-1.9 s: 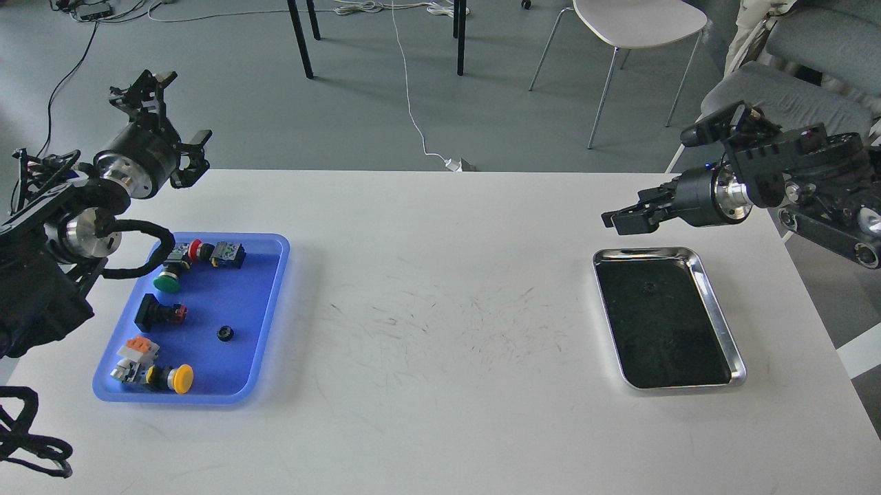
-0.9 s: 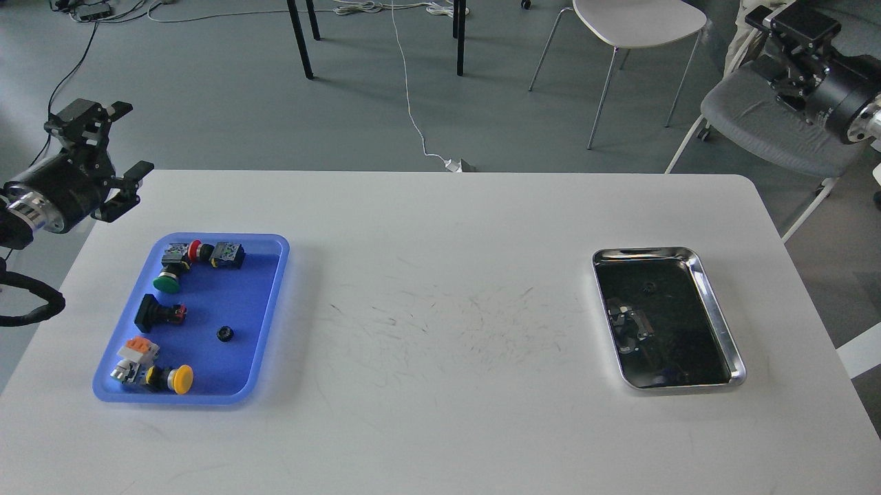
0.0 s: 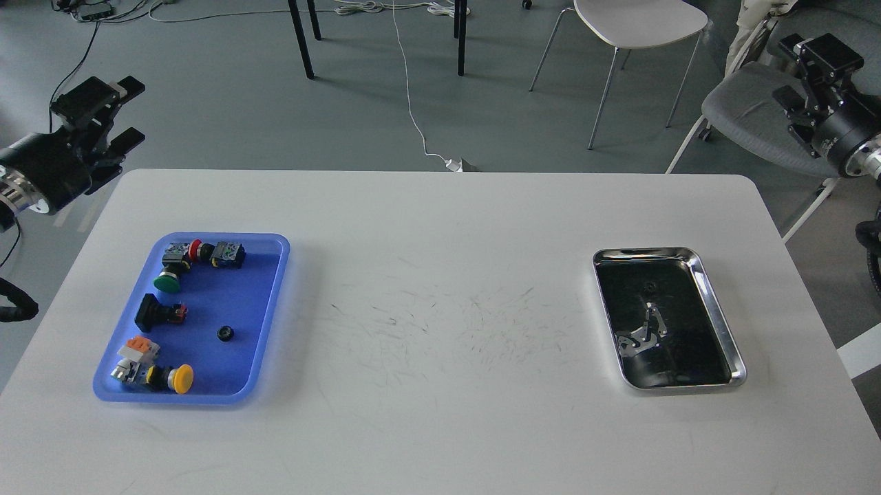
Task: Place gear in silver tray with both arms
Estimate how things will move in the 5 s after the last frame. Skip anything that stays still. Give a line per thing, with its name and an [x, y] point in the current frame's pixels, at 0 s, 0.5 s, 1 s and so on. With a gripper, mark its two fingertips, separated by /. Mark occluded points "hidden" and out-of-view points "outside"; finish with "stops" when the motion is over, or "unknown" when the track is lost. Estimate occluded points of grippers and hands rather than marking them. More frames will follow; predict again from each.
robot's left gripper: [131, 83]/[134, 131] [201, 174]/[173, 196] [171, 121]/[148, 147] [176, 177]/[138, 184] [225, 252]/[185, 223] [261, 325]/[233, 289] [266, 337]/[242, 303] [257, 338]/[238, 309] [256, 340]/[239, 315] [249, 345]/[231, 319] [242, 343]/[223, 318]
robot's right gripper: [786, 39]/[779, 86] [794, 44]/[785, 91] [798, 49]/[789, 96] [786, 55]/[778, 101] [785, 58]/[777, 105] [800, 45]/[788, 97] [827, 46]/[803, 101] [871, 45]/[827, 100] [857, 52]/[813, 106] [854, 51]/[809, 105] [837, 56]/[794, 109]

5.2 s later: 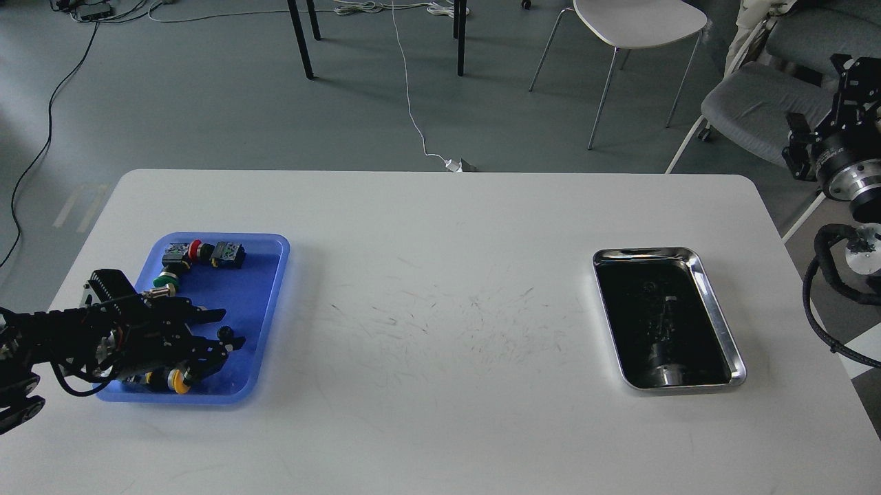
small black gear: [226, 333] [226, 333] [226, 333] [226, 333] [218, 292] [279, 222] [410, 257] [488, 313] [527, 342] [540, 347] [537, 350]
robot's left gripper: [243, 343]/[224, 318] [240, 340]/[225, 321] [237, 343]/[227, 330] [234, 343]/[230, 337] [221, 300]/[218, 296] [264, 203]/[260, 200] [421, 253]/[418, 249] [495, 325]/[491, 320] [535, 345]/[531, 340] [554, 346]/[550, 341] [540, 350]/[535, 343]
robot's right gripper: [838, 56]/[795, 109] [835, 59]/[793, 112] [830, 65]/[790, 117] [828, 67]/[788, 120] [827, 77]/[788, 129] [826, 77]/[788, 129] [813, 64]/[780, 117] [817, 36]/[782, 91] [823, 4]/[785, 62] [819, 4]/[781, 62] [816, 5]/[779, 63]

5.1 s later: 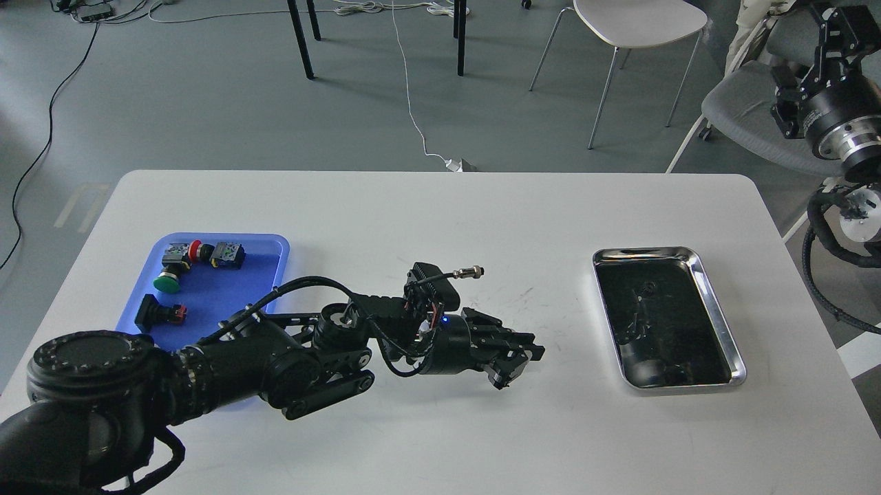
robot's left gripper: [540, 351]/[534, 344] [542, 355]/[530, 341] [546, 350]/[530, 334] [531, 236]/[506, 226] [423, 80]/[391, 95] [288, 22]/[270, 63] [239, 55]/[230, 98] [210, 67]/[205, 112] [203, 80]/[198, 125] [193, 84]/[192, 130] [188, 83]/[189, 129]
robot's right gripper: [816, 5]/[779, 63] [813, 8]/[777, 66] [811, 8]/[776, 66] outside/[771, 43] outside/[710, 44] [610, 50]/[636, 80] [555, 152]/[594, 143] [516, 276]/[542, 238] [520, 340]/[536, 294] [545, 355]/[556, 308] [518, 370]/[527, 329]

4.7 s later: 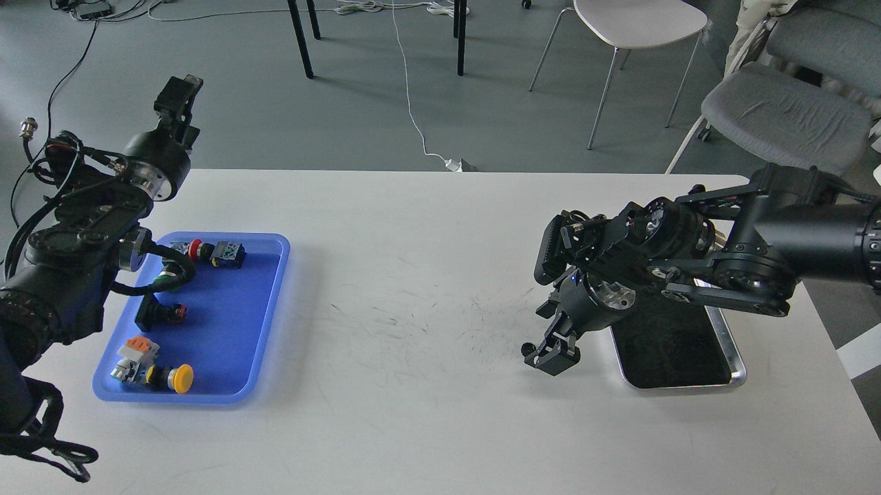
small black gear: [529, 349] [529, 349] [529, 349] [529, 349] [529, 349] [529, 349] [538, 330] [579, 311] [628, 318] [674, 325] [672, 330]
robot's left gripper: [190, 81]/[190, 128] [186, 84]/[188, 130] [186, 88]/[188, 134] [185, 88]/[187, 134] [185, 88]/[187, 134] [185, 90]/[187, 137] [185, 96]/[187, 141] [190, 101]/[191, 147] [198, 103]/[199, 148] stops
robot's right gripper: [534, 363]/[544, 319] [522, 372]/[529, 336] [530, 368]/[536, 340] [524, 365]/[529, 339] [533, 360]/[536, 341] [533, 356]/[534, 347] [538, 342]/[538, 341] [596, 301]/[596, 301] [674, 319]/[674, 319] [676, 327]/[677, 326] [671, 338]/[678, 323]

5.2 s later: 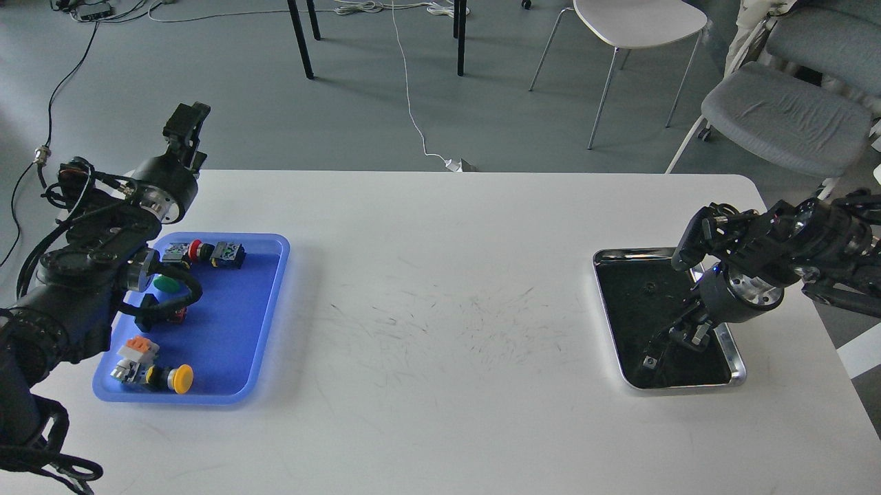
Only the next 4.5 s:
robot's left gripper: [198, 108]/[198, 153] [191, 112]/[192, 157] [180, 115]/[182, 161] [164, 98]/[189, 147] [160, 79]/[199, 129] [168, 93]/[204, 142] [167, 107]/[201, 157] [175, 96]/[218, 143] [173, 86]/[221, 130] unknown
robot's right gripper: [669, 339]/[679, 318] [630, 294]/[656, 264] [665, 155]/[702, 159] [761, 58]/[762, 108] [766, 57]/[744, 115] [710, 85]/[675, 142] [702, 86]/[666, 141] [710, 73]/[667, 127] [728, 65]/[677, 117] unknown

